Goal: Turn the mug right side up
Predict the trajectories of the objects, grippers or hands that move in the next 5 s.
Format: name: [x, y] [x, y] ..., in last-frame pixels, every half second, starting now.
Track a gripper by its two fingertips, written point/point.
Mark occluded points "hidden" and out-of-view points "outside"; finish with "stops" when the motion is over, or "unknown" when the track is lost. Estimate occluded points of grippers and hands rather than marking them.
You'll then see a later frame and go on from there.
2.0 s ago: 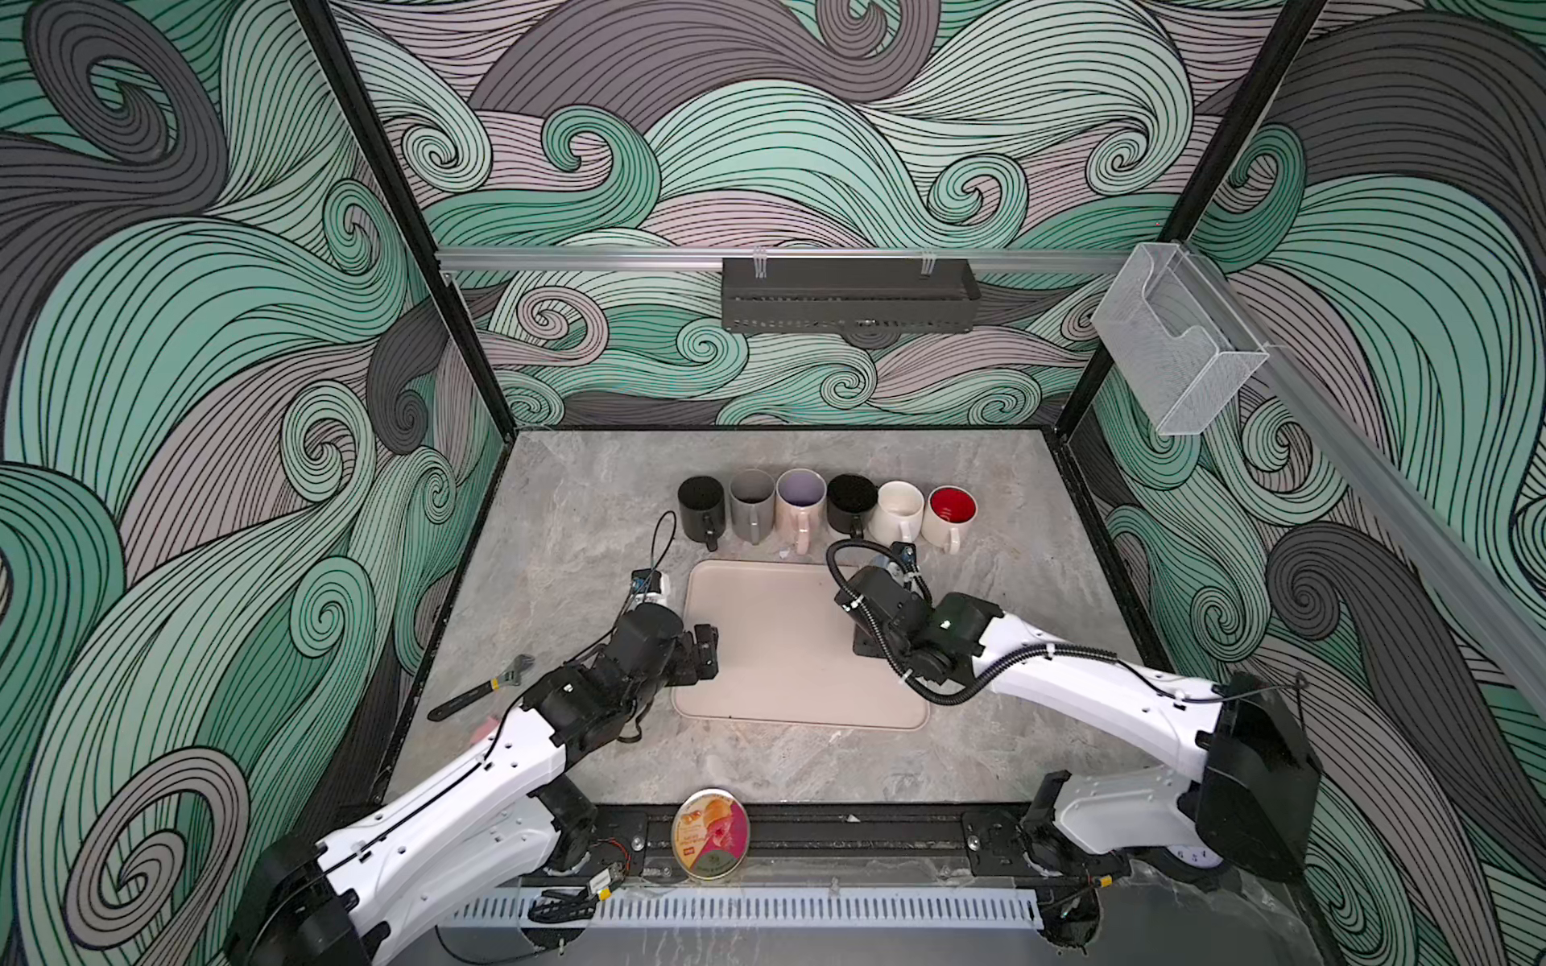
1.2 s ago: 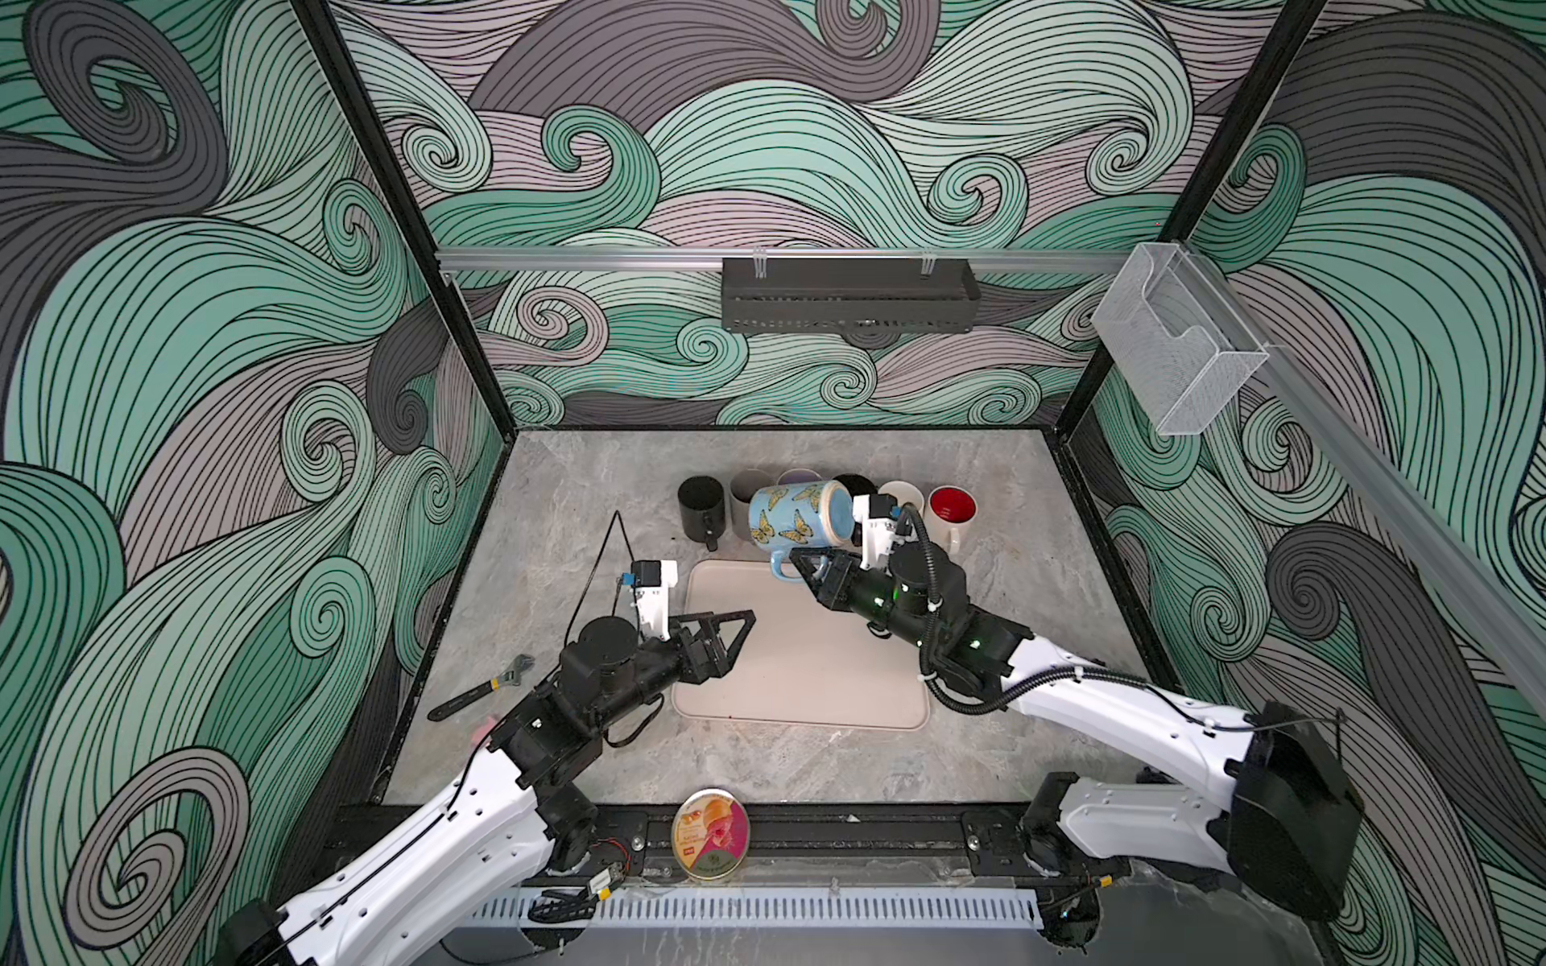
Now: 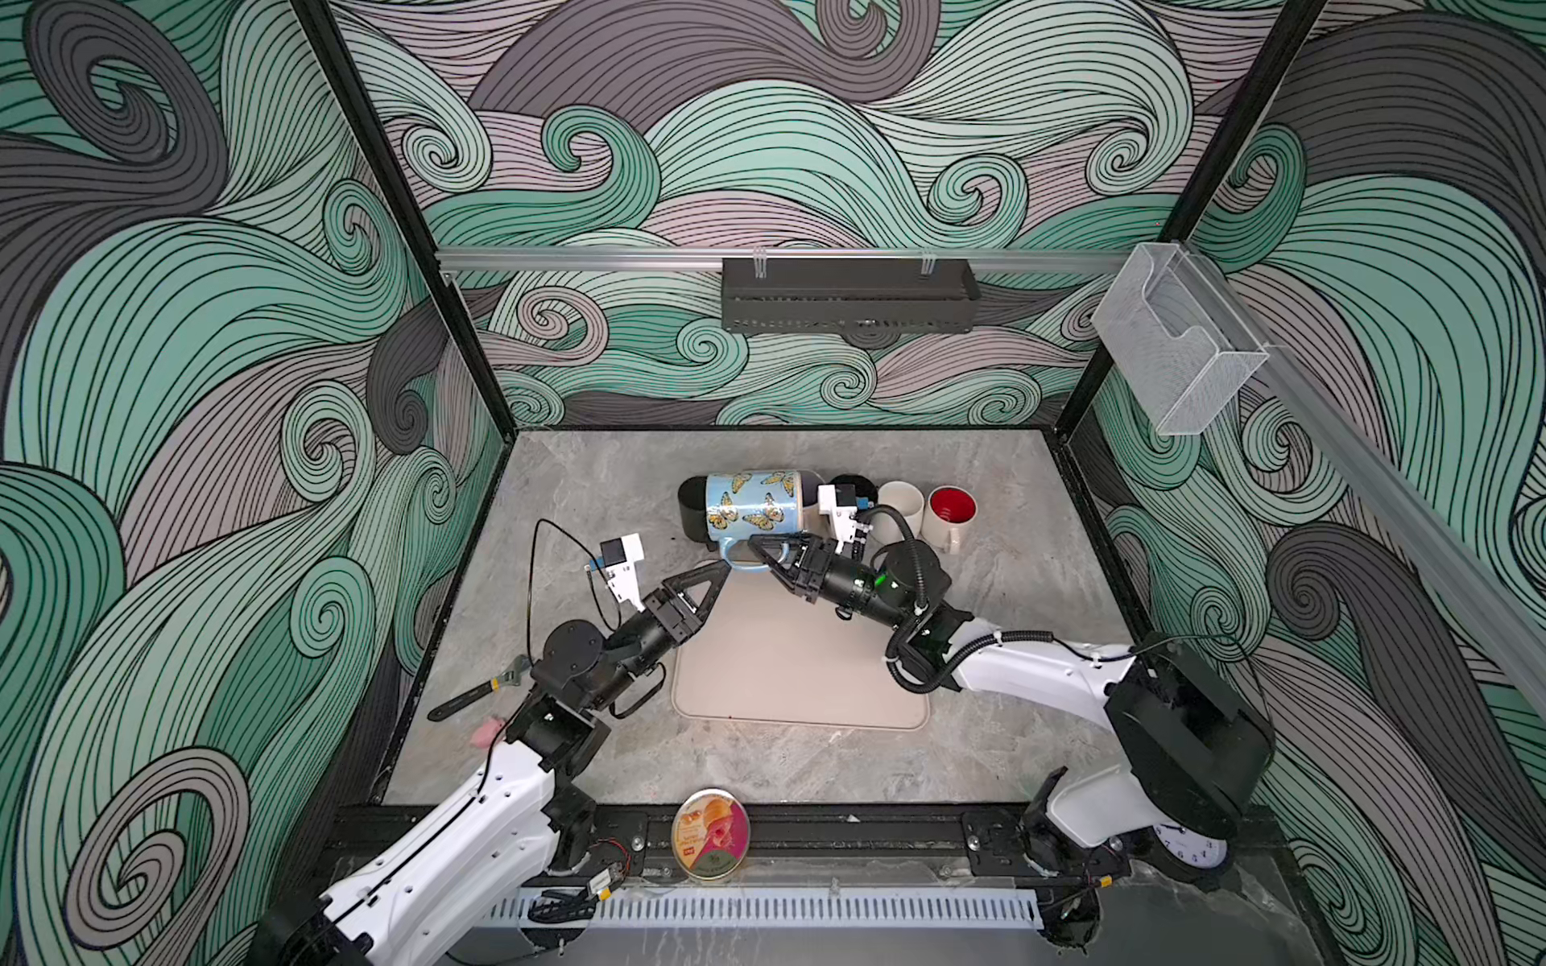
blue butterfly mug: [754, 507] [737, 522] [728, 524] [723, 517] [718, 515] [715, 519] [713, 519] [706, 515] [687, 504] [670, 518] [653, 512]
left gripper: [730, 565]/[715, 560] [722, 560]/[710, 555] [722, 560]/[710, 555] [716, 558]/[706, 553] [708, 556]/[701, 551] [701, 558]/[696, 553] [698, 553]/[693, 549] [698, 542]/[691, 537] [686, 527]/[677, 524] [672, 544]/[663, 542] [660, 537]/[651, 534]
right gripper: [746, 541]/[754, 534] [732, 558]/[739, 551] [723, 562]/[730, 555] [716, 560]/[723, 553] [708, 560]/[718, 551] [701, 567]/[713, 553] [698, 577]/[710, 560] [714, 609]/[717, 592] [727, 615]/[727, 600] [752, 614]/[754, 604] [767, 611]/[770, 601]

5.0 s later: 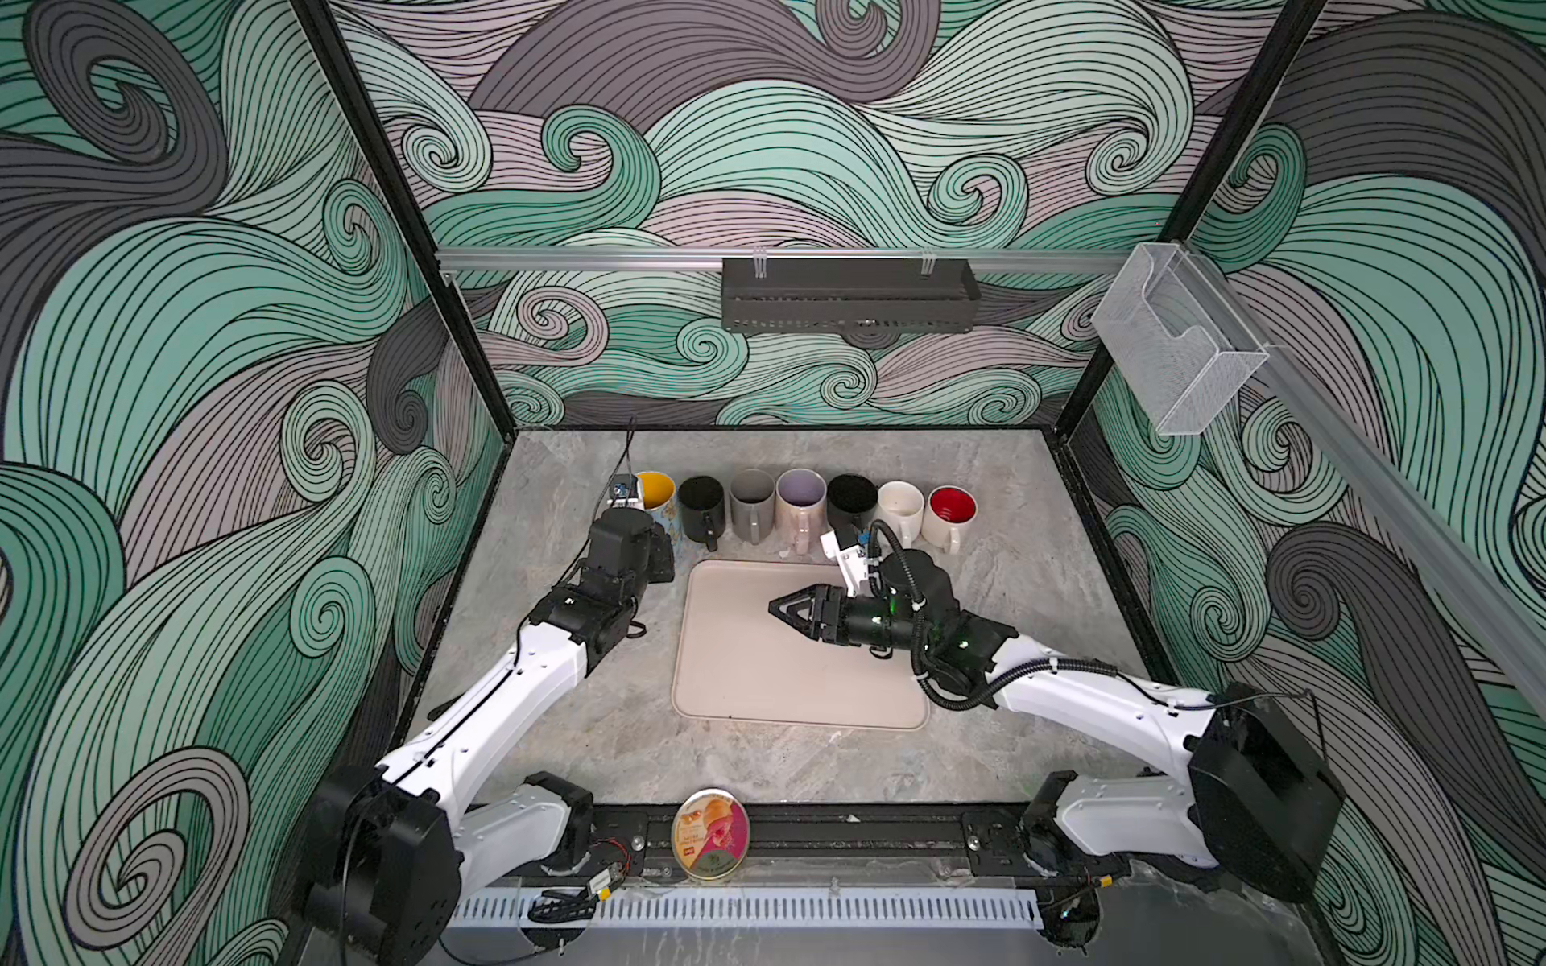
left gripper: [660, 536]/[650, 534] [652, 526]/[643, 524] [647, 526]/[638, 524] [657, 531]/[647, 529] [659, 532]/[648, 530] [668, 535]/[648, 533] [675, 530]/[639, 528] [684, 546]/[603, 544] [627, 541]/[538, 556] [609, 551]/[522, 572] [618, 553]/[529, 572]
right gripper: [768, 611]/[771, 601] [780, 599]/[785, 589] [785, 594]/[790, 584] [785, 594]/[790, 584] [788, 600]/[793, 591] [793, 606]/[800, 596] [809, 606]/[816, 592] [862, 610]/[856, 576] [895, 612]/[889, 566] [899, 606]/[901, 568] [932, 575]/[942, 539]

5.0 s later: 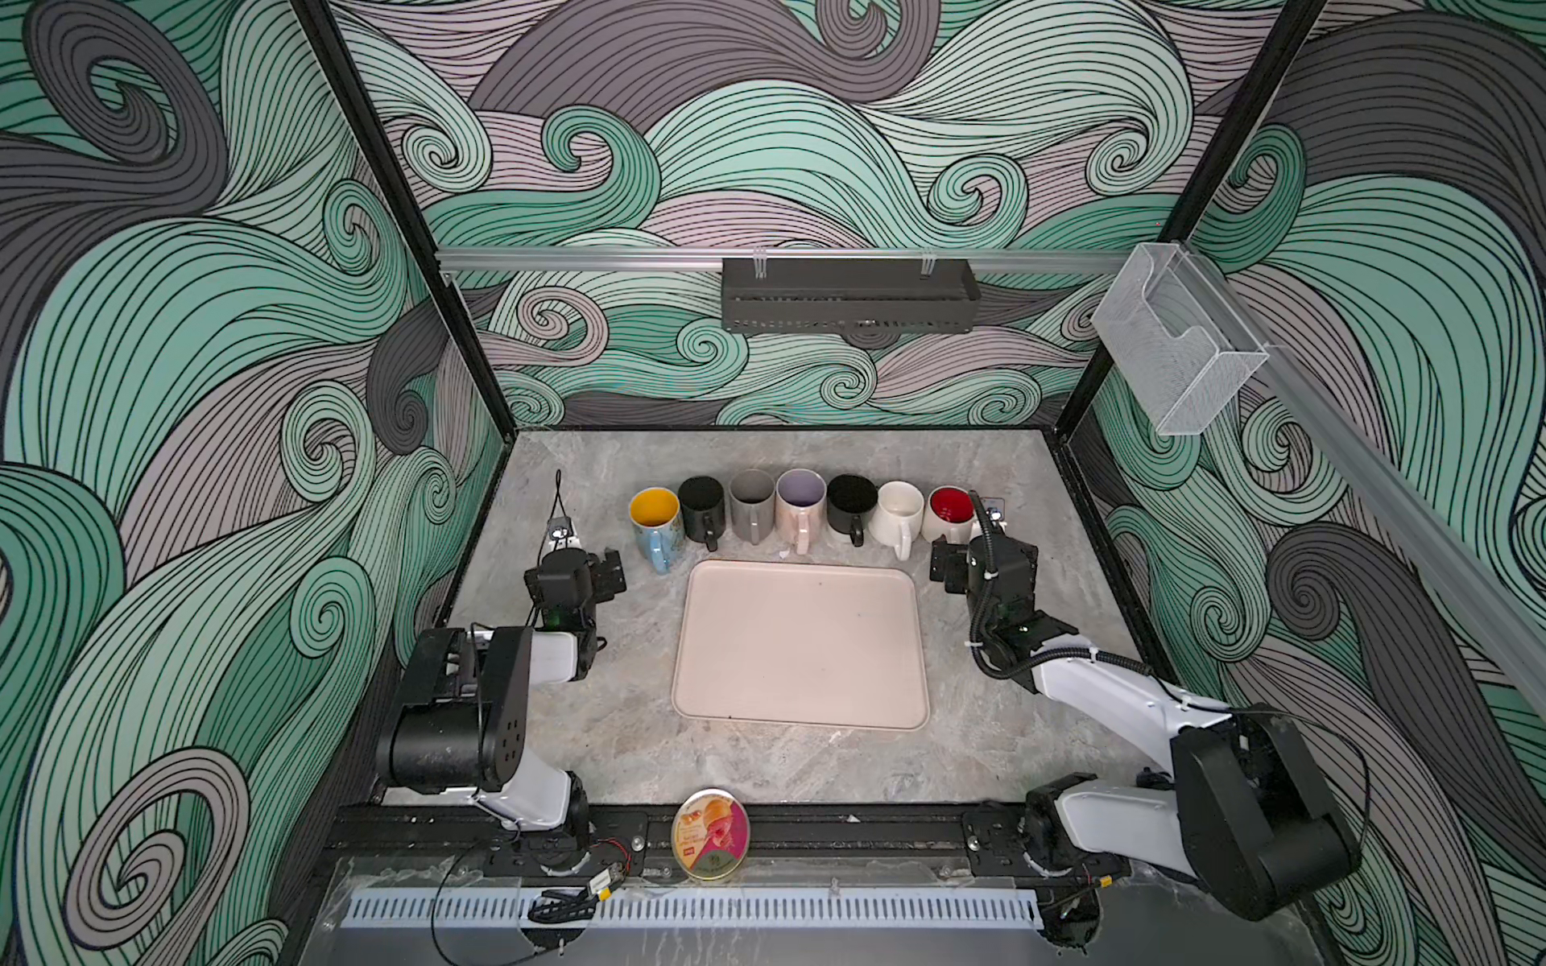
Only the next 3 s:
right gripper: [932, 575]/[942, 539] [940, 601]/[944, 568] [946, 598]/[954, 561] [954, 597]/[966, 559] stops

